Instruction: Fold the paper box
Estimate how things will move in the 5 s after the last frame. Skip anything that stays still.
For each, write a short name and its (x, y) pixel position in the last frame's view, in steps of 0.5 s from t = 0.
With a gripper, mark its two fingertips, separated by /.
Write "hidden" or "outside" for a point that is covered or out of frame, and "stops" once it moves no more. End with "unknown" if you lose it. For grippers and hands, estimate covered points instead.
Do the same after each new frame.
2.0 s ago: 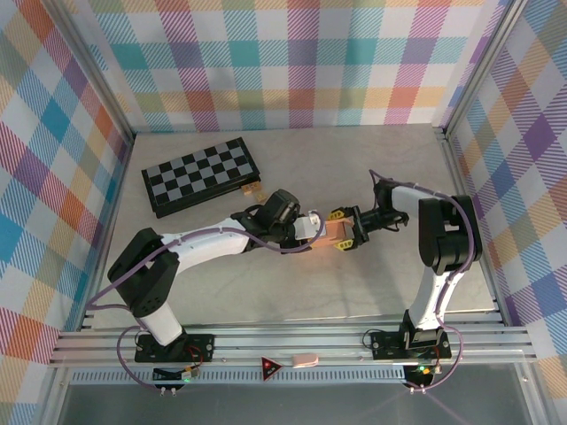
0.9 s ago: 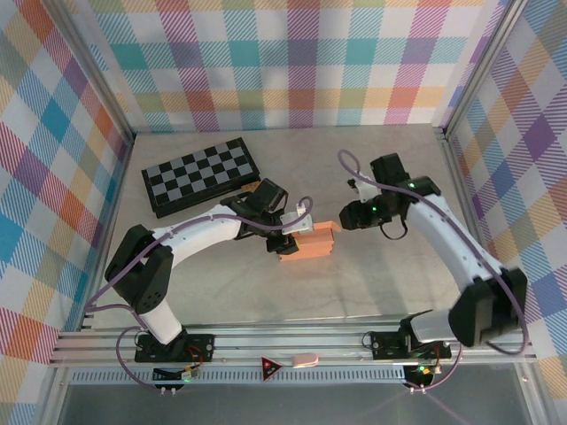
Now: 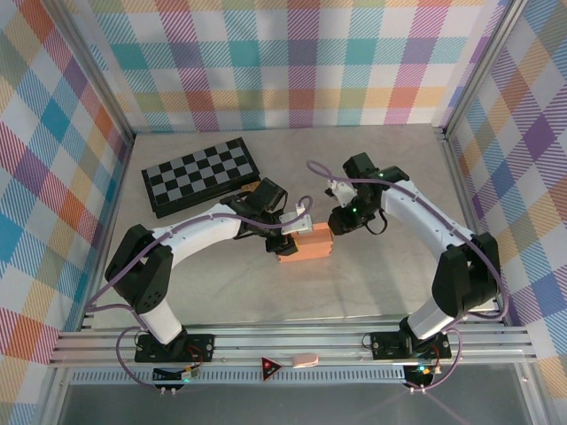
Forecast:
robot's left gripper: (294, 235)/(296, 248) (294, 236)/(297, 249) (293, 236)/(297, 248) (293, 235)/(297, 247) (294, 233)/(298, 246) (291, 212)/(301, 229) (276, 213)/(286, 224) (263, 212)/(278, 208) (260, 253)/(266, 229) (278, 259)/(284, 236) (281, 258)/(286, 239)

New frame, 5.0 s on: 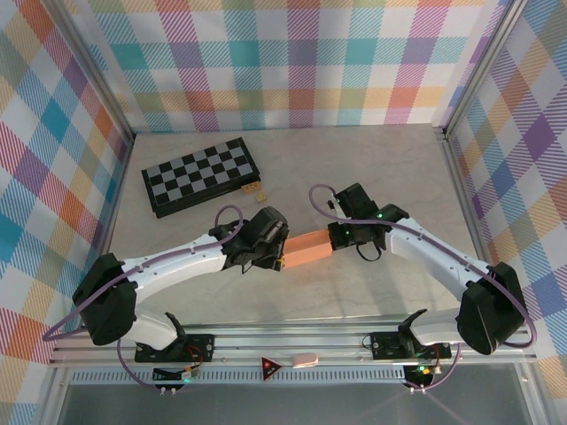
robot's left gripper: (281, 258)/(286, 239) (278, 258)/(282, 240) (276, 257)/(282, 232) (283, 256)/(289, 232) (283, 250)/(289, 226) (292, 246)/(297, 230) stops
robot's right gripper: (334, 236)/(334, 236) (334, 237)/(334, 237) (335, 238)/(336, 238) (336, 241)/(337, 240) (338, 242)/(338, 242) (337, 243)/(337, 243) (335, 244)/(339, 244) (324, 232)/(343, 234) (337, 229)/(347, 242) (336, 237)/(343, 248) (336, 239)/(342, 248)

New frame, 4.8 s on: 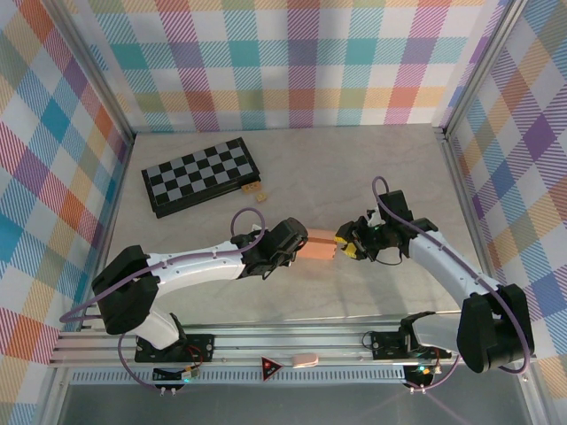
salmon pink paper box: (309, 243) (308, 243) (308, 244) (315, 243) (314, 243) (312, 243) (311, 245) (311, 248) (307, 238) (309, 216) (309, 216)
robot's left gripper: (293, 244)/(295, 233) (292, 245)/(294, 237) (290, 246)/(291, 242) (281, 249)/(285, 232) (245, 198)/(259, 188) (244, 231)/(255, 235) (245, 233)/(256, 238) (249, 232)/(259, 236) (246, 232)/(256, 237) (243, 233)/(253, 238) (235, 227)/(247, 231)
robot's right gripper: (336, 239)/(342, 248) (336, 242)/(341, 249) (336, 242)/(339, 247) (339, 236)/(349, 255) (314, 226)/(321, 250) (312, 226)/(316, 249) (312, 231)/(318, 252) (308, 235)/(314, 254) (309, 226)/(313, 241) (312, 206)/(315, 224) (326, 201)/(340, 230)

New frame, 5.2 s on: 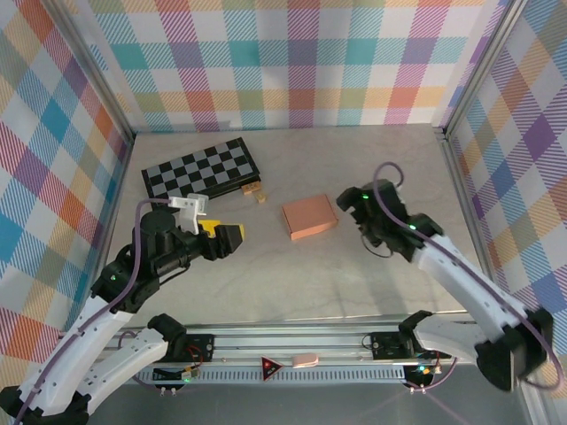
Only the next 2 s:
robot's left gripper: (220, 223)/(241, 227) (170, 219)/(206, 211) (168, 229)/(201, 225) (182, 213)/(212, 211) (182, 210)/(211, 208)
robot's right gripper: (344, 200)/(366, 225) (385, 227)/(421, 231) (374, 227)/(406, 226) (374, 209)/(404, 207) (373, 199)/(403, 198)

